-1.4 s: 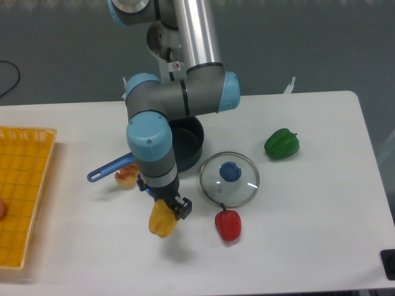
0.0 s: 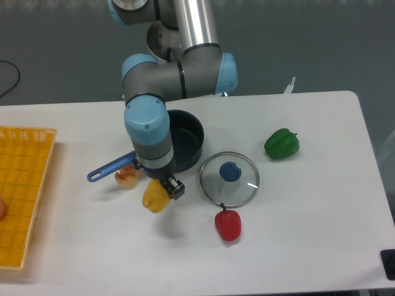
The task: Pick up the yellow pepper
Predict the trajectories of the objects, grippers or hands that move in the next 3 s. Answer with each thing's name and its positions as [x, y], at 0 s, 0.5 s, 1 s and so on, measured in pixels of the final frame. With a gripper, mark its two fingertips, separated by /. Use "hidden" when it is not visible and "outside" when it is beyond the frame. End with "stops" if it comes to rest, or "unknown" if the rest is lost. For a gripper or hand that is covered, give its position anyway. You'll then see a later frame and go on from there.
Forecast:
yellow bell pepper: [157, 195] [152, 176] [155, 165] [158, 155] [162, 146] [167, 141] [173, 136]
robot gripper: [173, 195]/[149, 186] [169, 179]/[146, 168] [168, 171]/[150, 158] [168, 162]/[155, 148] [168, 155]/[159, 139] [172, 152]/[166, 133] [175, 149]/[172, 127]

